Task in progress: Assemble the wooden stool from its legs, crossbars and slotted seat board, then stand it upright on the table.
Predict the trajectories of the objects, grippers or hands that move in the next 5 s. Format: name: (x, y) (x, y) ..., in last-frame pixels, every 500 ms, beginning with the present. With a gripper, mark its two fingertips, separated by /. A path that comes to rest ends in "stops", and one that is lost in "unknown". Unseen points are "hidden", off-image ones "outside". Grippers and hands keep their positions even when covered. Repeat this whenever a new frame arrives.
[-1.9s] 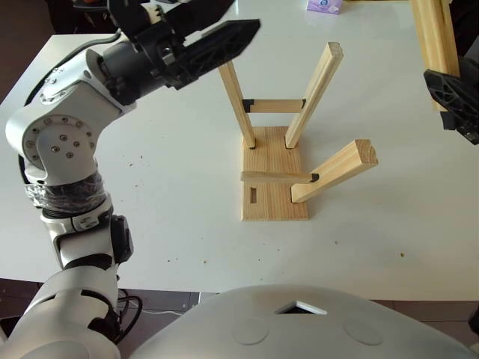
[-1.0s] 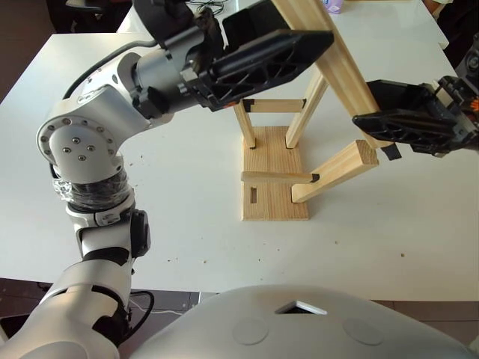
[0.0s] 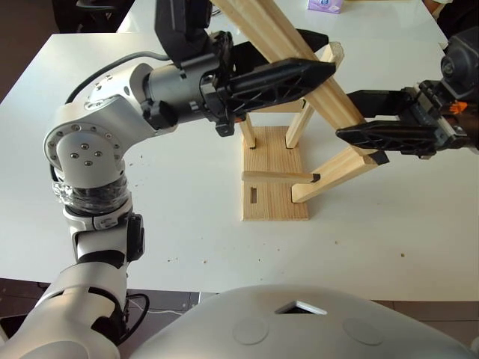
wooden stool leg: (299, 66) (266, 52) (234, 39) (201, 25) (205, 88) (209, 150) (214, 171) (219, 177) (222, 175) (229, 169) (235, 164)
left gripper: (329, 38)/(336, 68) (286, 25)/(294, 48) (243, 13)/(252, 29) (201, 0)/(210, 9) (214, 70)/(221, 86) (226, 139)/(231, 163) (234, 161)/(237, 185) (239, 168)/(242, 192) (242, 167)/(244, 191) (247, 163)/(249, 185) (252, 158)/(254, 180)
right gripper: (341, 96)/(335, 132) (359, 93)/(353, 130) (377, 90)/(370, 127) (395, 87)/(388, 124) (390, 123)/(382, 158) (384, 159)/(377, 191) (378, 165)/(372, 198) (373, 164)/(367, 197) (367, 166)/(361, 200) (358, 169)/(353, 206) (341, 165)/(335, 203)

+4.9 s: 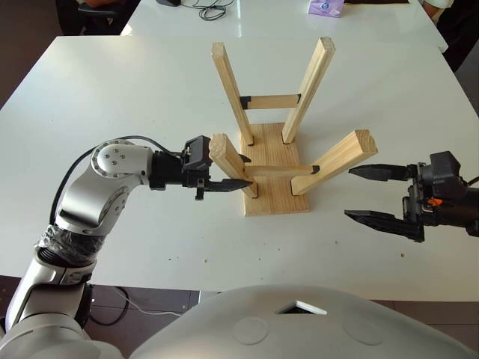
wooden stool leg: (234, 166) (241, 156) (246, 153) (248, 148) (243, 152) (229, 163) (233, 162) (238, 162) (230, 158) (221, 154) (217, 152)
wooden stool assembly: (281, 134) (281, 126) (282, 123) (281, 121) (277, 122) (267, 131) (270, 130) (274, 128) (271, 131) (269, 134) (268, 136)
left gripper: (251, 160)/(253, 182) (255, 150)/(260, 171) (260, 147)/(263, 167) (260, 143)/(265, 163) (256, 147)/(259, 167) (242, 160)/(243, 181) (231, 165)/(236, 190) (220, 175)/(228, 204) (219, 162)/(228, 188) (218, 148)/(228, 171) (207, 115)/(221, 134)
right gripper: (349, 171)/(344, 212) (310, 143)/(297, 166) (262, 91)/(256, 98) (271, 126)/(267, 130) (383, 56)/(379, 57) (432, 53)/(426, 59) (376, 98)/(372, 103) (359, 120)/(354, 125) (340, 135)/(336, 140) (322, 150)/(318, 155) (321, 157)/(318, 161)

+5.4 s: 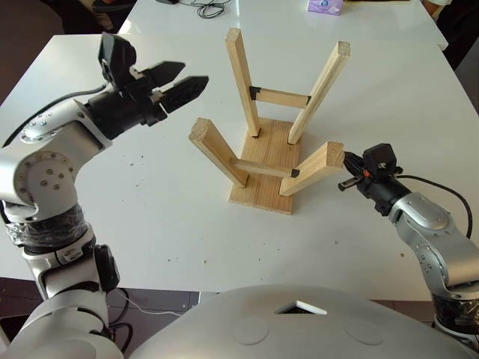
wooden stool leg: (219, 153) (219, 153) (221, 152) (222, 150) (223, 149) (223, 147) (224, 147) (233, 147) (241, 137) (244, 129) (246, 128)
wooden stool assembly: (269, 136) (269, 136) (270, 136) (272, 135) (273, 134) (274, 133) (273, 133) (283, 135) (300, 144) (308, 149) (309, 151)
left gripper: (186, 64)/(209, 78) (217, 11)/(242, 13) (236, 37)/(265, 43) (241, 80)/(267, 94) (238, 120)/(257, 142) (235, 161)/(247, 190) (238, 182)/(249, 213) (233, 181)/(246, 208) (226, 169)/(243, 192) (222, 162)/(240, 184) (217, 162)/(234, 185)
right gripper: (343, 151)/(339, 156) (347, 145)/(343, 148) (342, 146)/(338, 149) (330, 146)/(325, 152) (315, 145)/(307, 154) (299, 144)/(290, 157) (299, 135)/(282, 159) (314, 132)/(293, 168) (312, 146)/(293, 186) (322, 167)/(307, 202) (351, 187)/(339, 214)

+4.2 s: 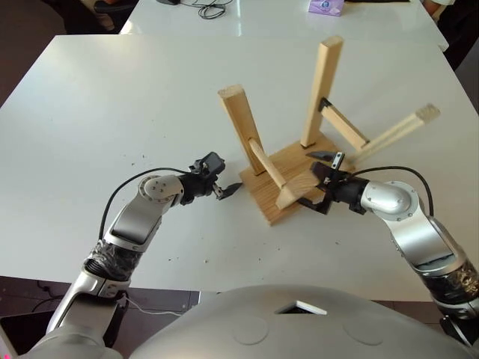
wooden stool leg: (243, 130) (245, 129) (246, 128) (244, 125) (236, 119) (229, 114) (227, 118) (227, 120) (227, 120) (226, 123) (223, 132)
wooden stool assembly: (308, 148) (308, 150) (309, 152) (304, 152) (290, 152) (279, 152) (279, 155) (279, 156) (279, 156) (279, 161) (275, 162)
left gripper: (225, 162)/(243, 183) (220, 162)/(238, 184) (215, 162)/(232, 185) (210, 162)/(227, 186) (207, 163)/(223, 186) (202, 165)/(217, 188) (192, 171)/(206, 194) (200, 186)/(214, 208) (205, 191)/(218, 211) (204, 195)/(217, 216) (201, 202)/(210, 225)
right gripper: (305, 154)/(288, 194) (334, 175)/(320, 207) (362, 196)/(351, 219) (372, 204)/(363, 221) (355, 193)/(343, 208) (342, 185)/(329, 198) (349, 187)/(337, 199) (345, 195)/(333, 205) (340, 199)/(333, 207) (335, 206)/(331, 216) (343, 210)/(339, 220)

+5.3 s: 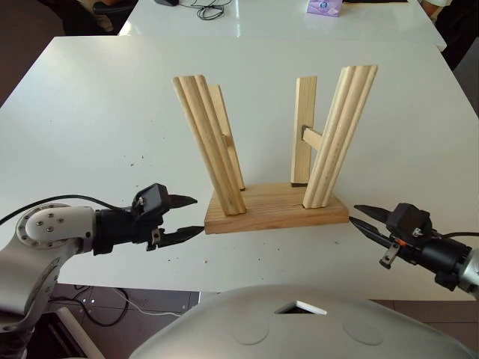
wooden stool leg: (226, 138) (226, 148) (226, 158) (226, 166) stops
left gripper: (198, 201)/(205, 228) (191, 199)/(198, 225) (184, 197)/(191, 221) (181, 194)/(188, 218) (193, 187)/(203, 214) (204, 187)/(215, 216) (212, 191)/(222, 220) (211, 195)/(219, 216) (211, 197)/(219, 216) (212, 200)/(219, 217) (212, 202)/(219, 217)
right gripper: (354, 206)/(349, 218) (355, 206)/(350, 216) (357, 205)/(351, 215) (354, 204)/(348, 215) (336, 204)/(330, 221) (324, 204)/(318, 224) (319, 206)/(313, 227) (324, 212)/(318, 234) (325, 215)/(319, 235) (326, 218)/(320, 236) (326, 220)/(320, 236)

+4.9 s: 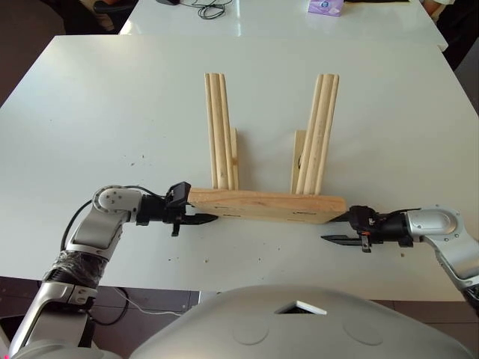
wooden stool leg: (230, 166) (231, 165) (231, 164) hidden hidden hidden hidden (228, 178) (223, 192) (228, 203) (232, 209)
wooden stool assembly: (269, 163) (271, 163) (272, 162) (286, 162) (283, 154) (292, 152) (294, 137) (291, 129) (284, 142) (288, 155) (293, 162)
left gripper: (212, 202)/(219, 217) (212, 201)/(219, 215) (213, 200)/(219, 214) (214, 197)/(221, 212) (212, 204)/(217, 219) (212, 217)/(218, 236) (201, 190)/(206, 202) (195, 173)/(199, 181) (182, 179)/(186, 188) (187, 182)/(191, 189) (187, 194)/(189, 200)
right gripper: (326, 221)/(320, 237) (323, 217)/(317, 231) (319, 213)/(313, 225) (326, 221)/(320, 233) (346, 209)/(340, 221) (336, 227)/(336, 245) (341, 220)/(342, 240) (345, 215)/(347, 235) (349, 228)/(351, 249) (343, 247)/(344, 269) (340, 258)/(341, 279)

